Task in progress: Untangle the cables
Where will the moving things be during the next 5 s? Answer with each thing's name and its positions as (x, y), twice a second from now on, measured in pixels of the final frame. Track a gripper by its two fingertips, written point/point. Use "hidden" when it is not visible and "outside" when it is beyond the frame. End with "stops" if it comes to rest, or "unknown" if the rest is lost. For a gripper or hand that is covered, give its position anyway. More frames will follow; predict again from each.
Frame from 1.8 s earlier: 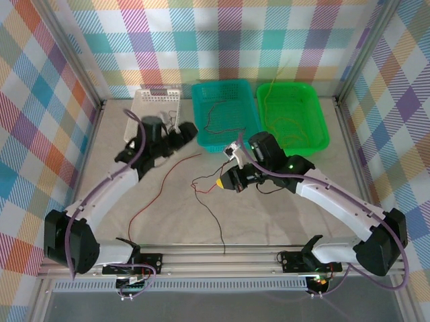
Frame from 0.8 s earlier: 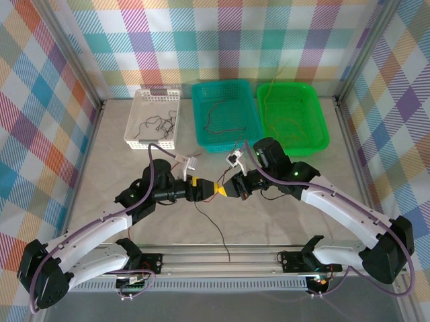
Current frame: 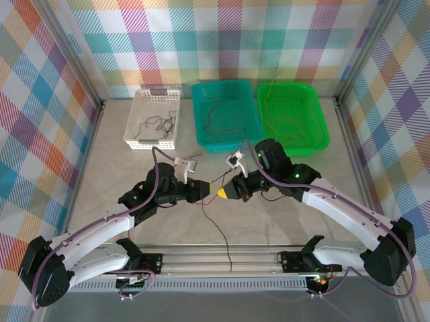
black cable: (211, 210) (212, 213) (224, 211) (223, 210) (218, 194) (215, 190) (212, 189) (200, 181) (185, 160) (170, 132) (156, 104)
short red cable: (220, 185) (221, 188) (221, 181) (219, 176) (215, 164) (214, 162) (212, 164) (216, 173) (223, 173) (229, 166) (234, 158)
robot's left gripper: (208, 185)/(212, 186) (210, 185)/(212, 186) (211, 187)/(220, 191) (216, 188)/(224, 191) (216, 190)/(221, 197) (207, 180)/(217, 189) (211, 182)/(222, 190) (205, 177)/(205, 177) (158, 149)/(159, 149) (134, 108)/(134, 108) (135, 91)/(135, 91)
robot's right gripper: (219, 193)/(219, 193) (221, 196)/(221, 196) (225, 182)/(225, 182) (223, 178)/(223, 177) (222, 161)/(222, 160) (221, 162)/(220, 162) (218, 167)/(218, 166) (224, 171)/(224, 170) (235, 187)/(235, 187) (237, 192)/(237, 192) (241, 177)/(242, 177)

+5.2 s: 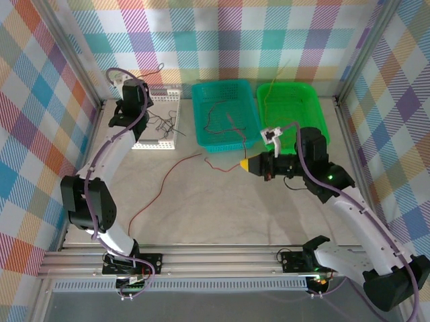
black cable: (150, 93) (146, 90) (147, 103) (154, 117) (157, 121) stops
short red cable: (236, 155) (231, 134) (227, 121) (228, 112) (229, 114) (228, 118) stops
long red cable: (160, 192) (160, 192) (160, 192) (160, 192) (160, 192) (160, 192) (160, 192) (160, 192) (160, 192) (161, 184) (164, 170)
robot's left gripper: (131, 93)/(131, 93) (118, 87)/(118, 87) (128, 103)/(128, 103) (140, 124)/(140, 124) (144, 122)/(150, 120) (141, 126)/(158, 120) (134, 118)/(156, 107) (135, 165)/(155, 151) (146, 201)/(167, 192) (150, 196)/(164, 192) (161, 191)/(161, 191)
robot's right gripper: (242, 163)/(242, 163) (236, 142)/(236, 142) (229, 131)/(230, 131) (230, 115)/(231, 115) (232, 120)/(233, 120) (232, 124)/(238, 125) (222, 120)/(232, 119) (192, 170)/(204, 168) (200, 153)/(220, 146) (214, 153)/(234, 144) (216, 154)/(236, 144)

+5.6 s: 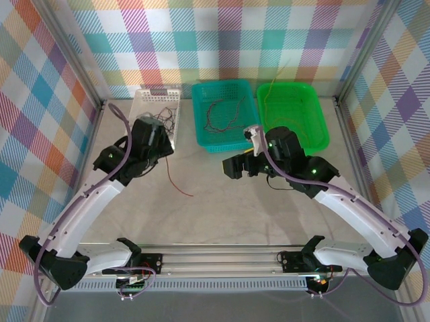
long red cable: (167, 153) (201, 97) (211, 101) (213, 115) stops
robot's left gripper: (162, 142)/(162, 142) (201, 82)/(201, 82) (214, 87)/(214, 87) (210, 124)/(210, 124) (207, 115)/(225, 112) (176, 99)/(202, 93) (149, 153)/(175, 149) (131, 162)/(157, 155) (119, 173)/(142, 162) (119, 170)/(142, 162) (132, 162)/(154, 158)
robot's right gripper: (223, 163)/(244, 154) (240, 159)/(263, 149) (243, 166)/(267, 155) (244, 169)/(267, 158) (249, 164)/(271, 161) (274, 148)/(298, 150) (294, 157)/(318, 163) (290, 155)/(313, 159) (286, 155)/(308, 156) stops

